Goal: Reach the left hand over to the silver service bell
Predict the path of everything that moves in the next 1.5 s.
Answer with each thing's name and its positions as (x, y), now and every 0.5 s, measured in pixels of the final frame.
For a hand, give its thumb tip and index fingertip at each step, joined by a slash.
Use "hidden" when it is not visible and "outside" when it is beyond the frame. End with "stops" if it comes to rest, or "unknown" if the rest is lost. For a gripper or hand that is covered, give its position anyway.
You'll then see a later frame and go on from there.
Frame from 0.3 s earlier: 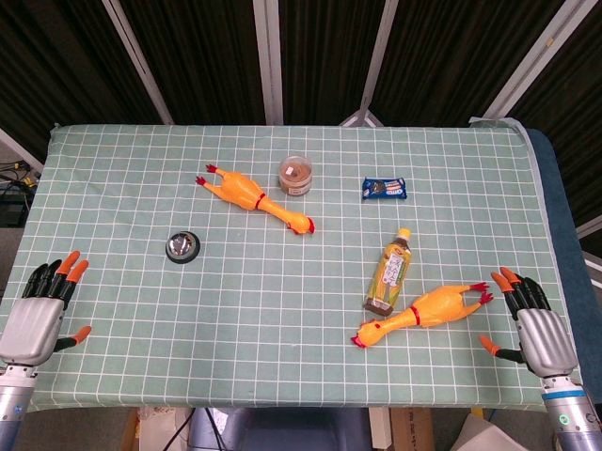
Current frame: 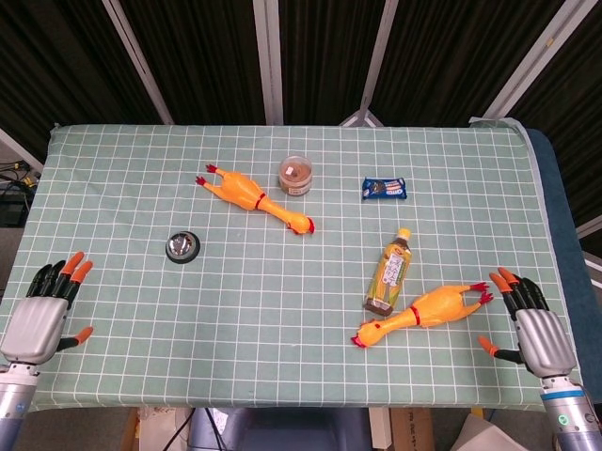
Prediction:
left robot hand: (91, 328)/(91, 262) (124, 293)/(137, 240) (159, 275)/(177, 229) (167, 277)/(185, 233)

